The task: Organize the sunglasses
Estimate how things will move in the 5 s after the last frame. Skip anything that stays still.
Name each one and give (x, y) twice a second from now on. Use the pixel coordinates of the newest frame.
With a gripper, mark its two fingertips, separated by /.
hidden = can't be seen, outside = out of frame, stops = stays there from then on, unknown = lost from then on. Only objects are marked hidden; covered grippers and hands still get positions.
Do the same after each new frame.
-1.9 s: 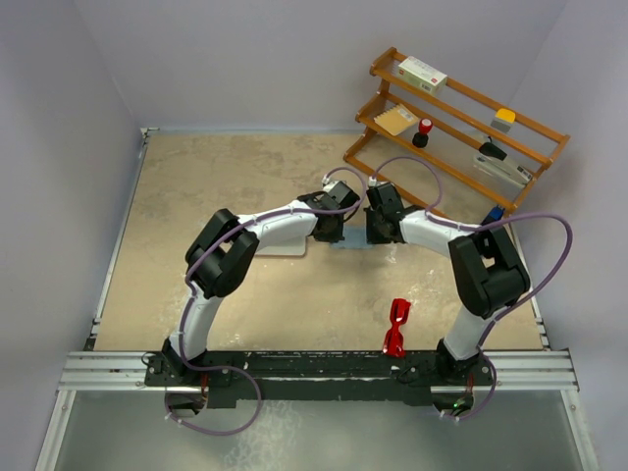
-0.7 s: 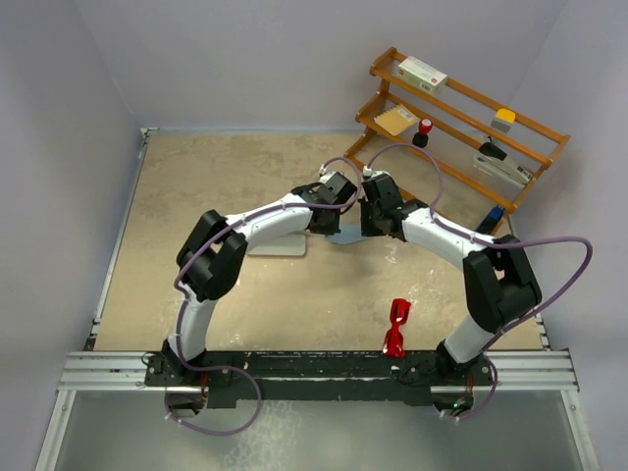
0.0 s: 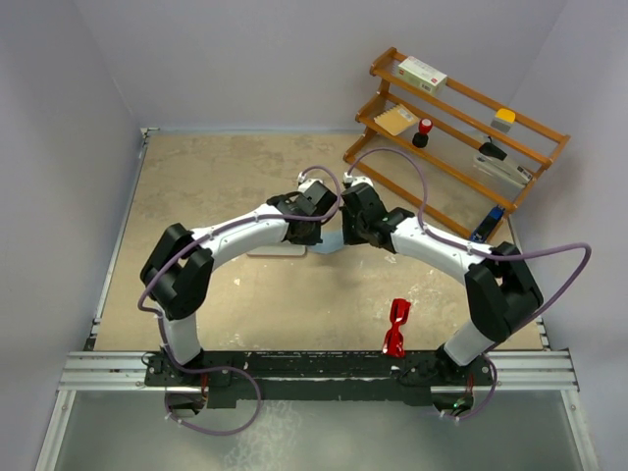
light blue cleaning cloth: (328, 242) (313, 243) (298, 245) (288, 250) (283, 252) (277, 248) (274, 245) stops
robot's left gripper: (309, 241)/(310, 241) (294, 244)/(295, 244) (276, 247)/(277, 247) (269, 242)/(269, 242) (263, 246)/(264, 246) (258, 243)/(259, 243) (256, 242)/(257, 242) (255, 238)/(256, 238) (256, 235)/(257, 235) (257, 232)/(258, 232) (258, 239)/(259, 239)
robot's right gripper: (346, 236)/(346, 236) (332, 236)/(332, 236) (320, 241)/(320, 241) (306, 253)/(306, 253) (304, 251)/(304, 251) (303, 248)/(303, 248) (297, 241)/(297, 241) (296, 240)/(296, 240) (292, 233)/(292, 233) (292, 234)/(292, 234) (293, 239)/(293, 239)

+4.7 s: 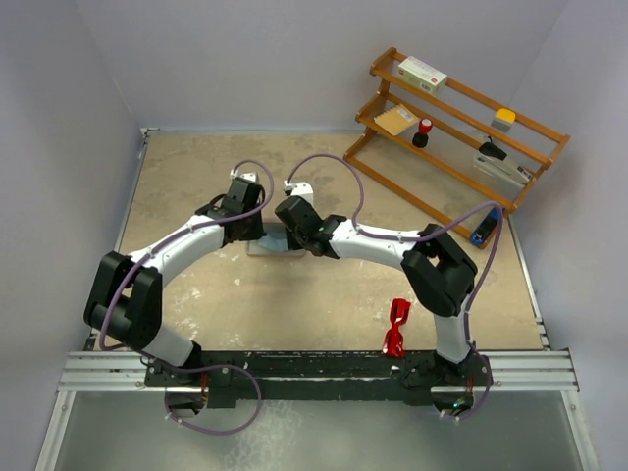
robot's left gripper: (258, 234)/(258, 233) (259, 241)/(260, 241) (256, 242)/(257, 242) (253, 245)/(254, 245) (253, 248)/(254, 248) (254, 248)/(254, 248) (254, 248)/(254, 248) (252, 243)/(255, 243) (260, 238)/(261, 237) (262, 248)/(262, 248) (259, 251)/(260, 251)
robot's right gripper: (293, 238)/(293, 238) (293, 241)/(293, 241) (295, 247)/(295, 247) (298, 248)/(298, 248) (298, 248)/(298, 248) (300, 247)/(300, 247) (301, 246)/(302, 245) (298, 240)/(303, 239) (290, 240)/(290, 240) (287, 250)/(287, 250) (289, 251)/(289, 251)

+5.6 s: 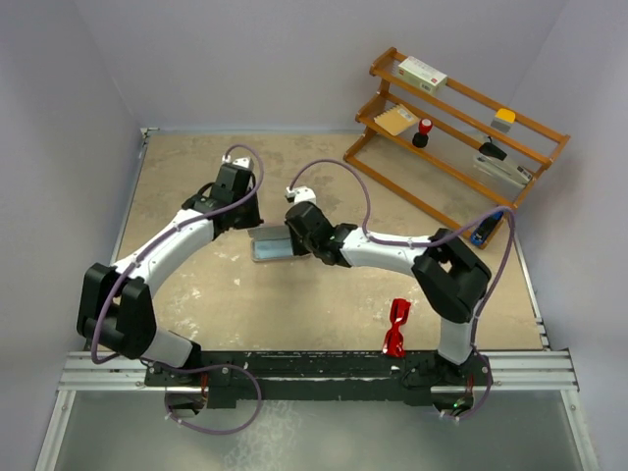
robot's left gripper: (259, 221)/(259, 220) (265, 215)/(266, 215) (262, 218)/(262, 218) (259, 225)/(259, 225) (256, 233)/(257, 233) (257, 236)/(258, 236) (256, 237)/(257, 237) (259, 236)/(260, 236) (263, 236)/(264, 236) stops
robot's right gripper: (294, 241)/(295, 241) (309, 250)/(309, 250) (306, 264)/(306, 264) (300, 260)/(300, 260) (304, 247)/(304, 247) (298, 237)/(298, 237) (314, 235)/(323, 234) (364, 273)/(374, 272) (390, 298)/(400, 299) (399, 317)/(411, 319) (394, 325)/(404, 327)

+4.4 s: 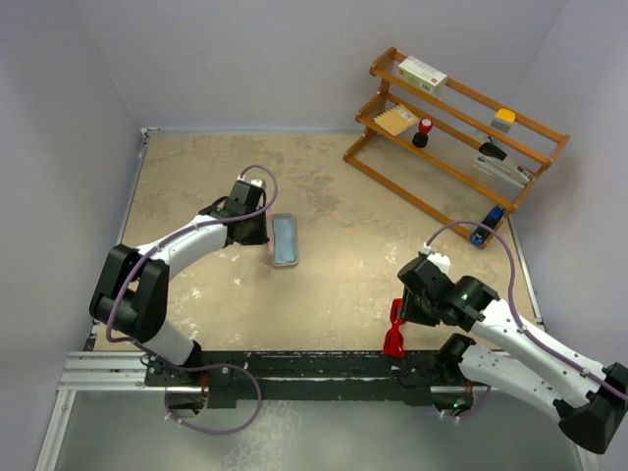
red sunglasses: (396, 328) (396, 328) (396, 328) (394, 327) (380, 310) (356, 282) (314, 253) (291, 239) (286, 238) stops
robot's left gripper: (265, 241)/(265, 241) (264, 238)/(265, 238) (264, 237)/(265, 237) (264, 237)/(265, 237) (264, 237)/(265, 237) (262, 239)/(263, 239) (247, 242)/(247, 242) stops
robot's right gripper: (400, 314)/(411, 317) (395, 325)/(405, 326) (390, 327)/(400, 329) (390, 326)/(394, 327) (386, 318)/(389, 319) (350, 278)/(353, 278) (309, 248)/(312, 248) (287, 239)/(290, 238) (284, 239)/(287, 239) stops

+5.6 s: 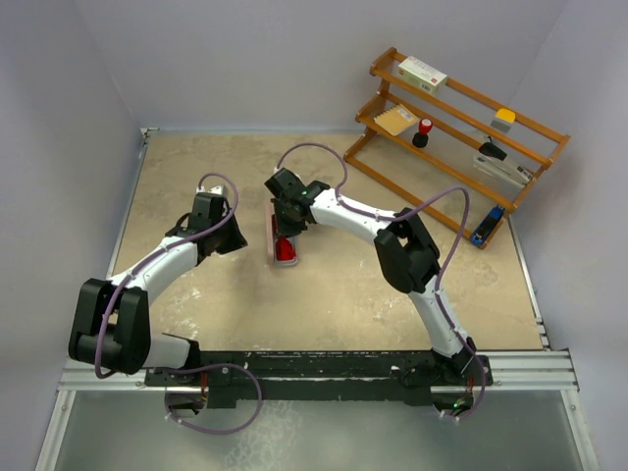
robot's left gripper: (246, 243)/(246, 243) (246, 242)/(247, 242) (246, 242)/(247, 242) (246, 243)/(247, 242) (245, 237)/(246, 237) (248, 234)/(251, 233) (257, 226)/(261, 224) (267, 228)/(269, 227) (276, 227)/(277, 226) (287, 239)/(288, 239) (280, 215)/(285, 214)
robot's right gripper: (281, 236)/(284, 235) (283, 237)/(286, 237) (283, 237)/(287, 237) (282, 233)/(292, 232) (314, 239)/(314, 239) (309, 241)/(309, 241) (301, 237)/(301, 237) (300, 236)/(300, 236) (299, 235)/(299, 235) (299, 235)/(299, 235) (311, 228)/(314, 227)

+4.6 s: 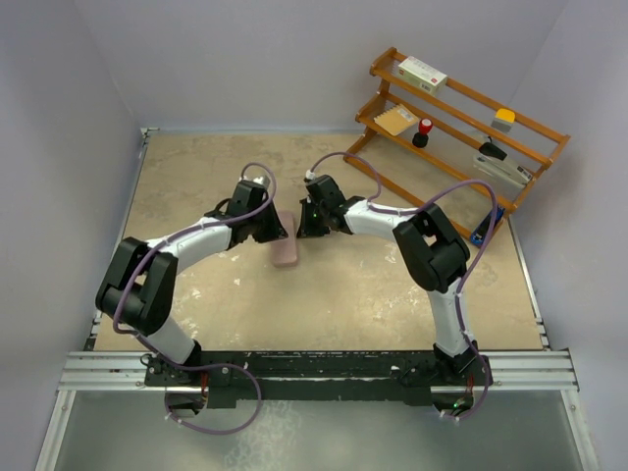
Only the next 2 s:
robot's left gripper: (286, 235)/(287, 234) (275, 216)/(284, 215) (262, 216)/(286, 212) (251, 217)/(283, 212) (238, 215)/(272, 209)
robot's right gripper: (300, 235)/(300, 235) (312, 221)/(318, 220) (313, 226)/(343, 220) (328, 225)/(361, 218) (345, 230)/(379, 225)

